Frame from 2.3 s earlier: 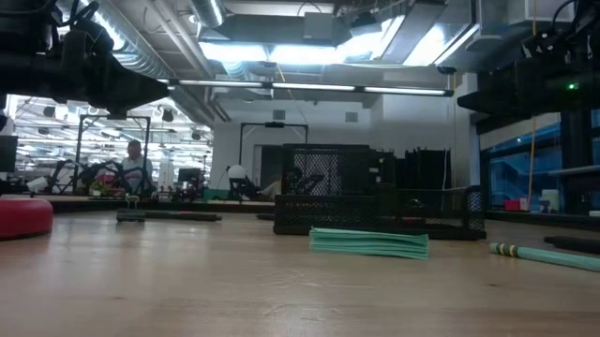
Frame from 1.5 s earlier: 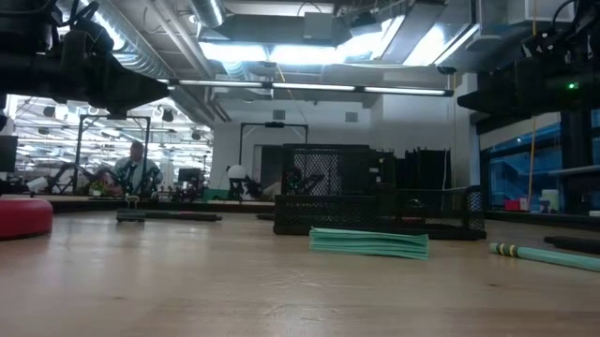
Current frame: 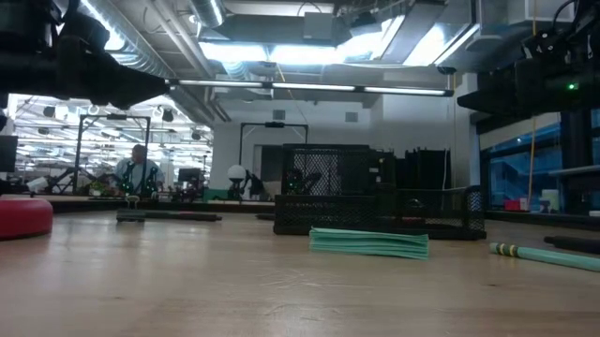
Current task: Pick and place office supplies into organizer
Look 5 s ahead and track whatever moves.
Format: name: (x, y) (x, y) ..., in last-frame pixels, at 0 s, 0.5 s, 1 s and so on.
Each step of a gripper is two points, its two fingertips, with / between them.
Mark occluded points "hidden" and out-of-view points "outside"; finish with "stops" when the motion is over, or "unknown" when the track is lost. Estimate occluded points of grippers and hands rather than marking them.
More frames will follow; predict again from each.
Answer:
black binder clip: (130, 213) (130, 213) (130, 213) (130, 213) (130, 213) (130, 213) (131, 213) (138, 211) (166, 201) (221, 185) (276, 169)
robot's left gripper: (168, 88)/(163, 82) (187, 90)/(180, 88) (192, 114)/(183, 115) (165, 164)/(152, 169) (147, 193)/(134, 201) (142, 201)/(129, 209) (140, 202)/(132, 207) (138, 203)/(137, 204) (186, 171)/(186, 171) (245, 117)/(244, 117) (287, 142)/(287, 142)

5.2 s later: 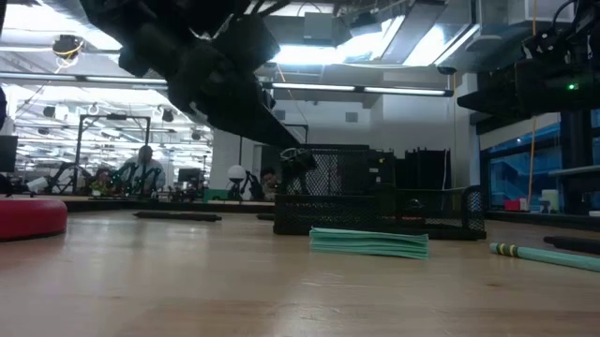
black binder clip: (298, 163) (298, 197) (299, 212) (300, 222) stops
robot's left gripper: (298, 149)/(298, 148) (299, 181)/(299, 181) (299, 183)/(299, 183) (281, 165)/(280, 164) (232, 157)/(228, 162) (220, 175)/(214, 179) (219, 190)/(213, 193) (211, 221)/(204, 226) stops

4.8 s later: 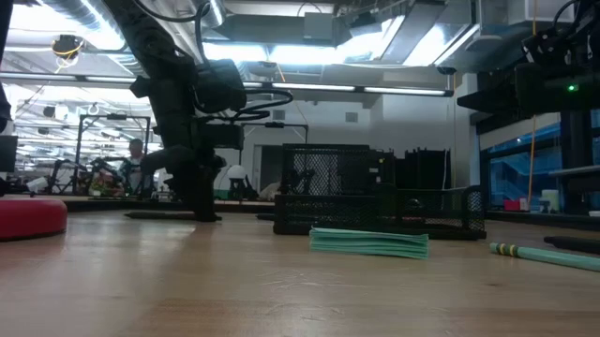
black pen: (173, 216) (181, 208) (217, 152) (269, 84) (316, 78) (330, 112) (336, 150) (337, 164) (337, 171) stops
robot's left gripper: (210, 224)/(207, 225) (221, 215)/(219, 215) (251, 140)/(249, 139) (300, 49)/(298, 46) (342, 39)/(341, 35) (360, 77)/(360, 73) (363, 131)/(364, 128) (361, 138)/(362, 134) (361, 136)/(362, 130) (356, 107)/(355, 103) (351, 116)/(344, 117)

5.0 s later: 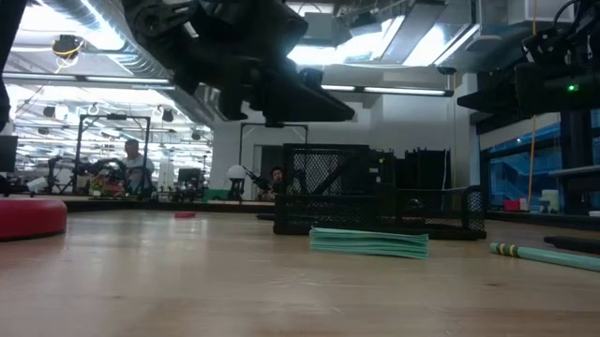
green sticky note pad: (368, 243) (368, 243) (368, 243) (368, 243) (369, 244) (370, 245) (378, 246) stops
robot's left gripper: (351, 116)/(344, 117) (326, 142)/(325, 142) (327, 134)/(327, 134) (339, 160)/(339, 160) (334, 196)/(334, 196) (329, 209)/(329, 209) (341, 243)/(341, 244) (340, 245)/(340, 246) (339, 245)/(339, 246) (335, 248)/(335, 248) (334, 249)/(333, 250)
robot's right gripper: (459, 109)/(460, 109) (459, 109)/(460, 109) (459, 109)/(460, 110) (459, 103)/(460, 106) (459, 104)/(460, 108) (459, 104)/(460, 108) (459, 105)/(460, 108) (462, 83)/(461, 86) (427, 81)/(425, 81) (379, 53)/(375, 52) (383, 54)/(375, 55)

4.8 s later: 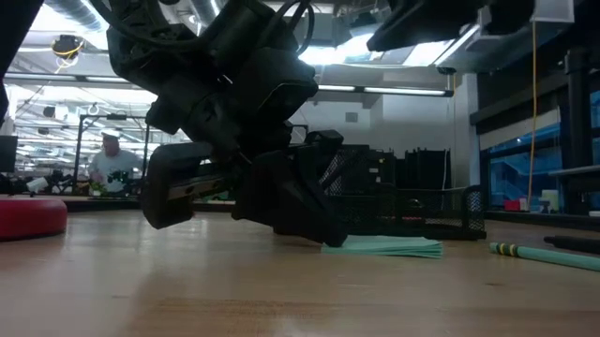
green sticky note pad: (382, 246) (382, 246) (382, 246) (381, 243) (378, 234) (376, 226) (369, 215) (370, 213) (376, 215) (378, 219) (377, 220)
robot's right gripper: (375, 57)/(369, 56) (392, 60)/(379, 63) (409, 150)/(383, 148) (426, 231)/(392, 207) (438, 274)/(399, 243) (408, 265)/(374, 232) (378, 240)/(348, 206) (354, 229)/(330, 198) (366, 233)/(339, 200) (383, 231)/(357, 198) (393, 230)/(379, 214)

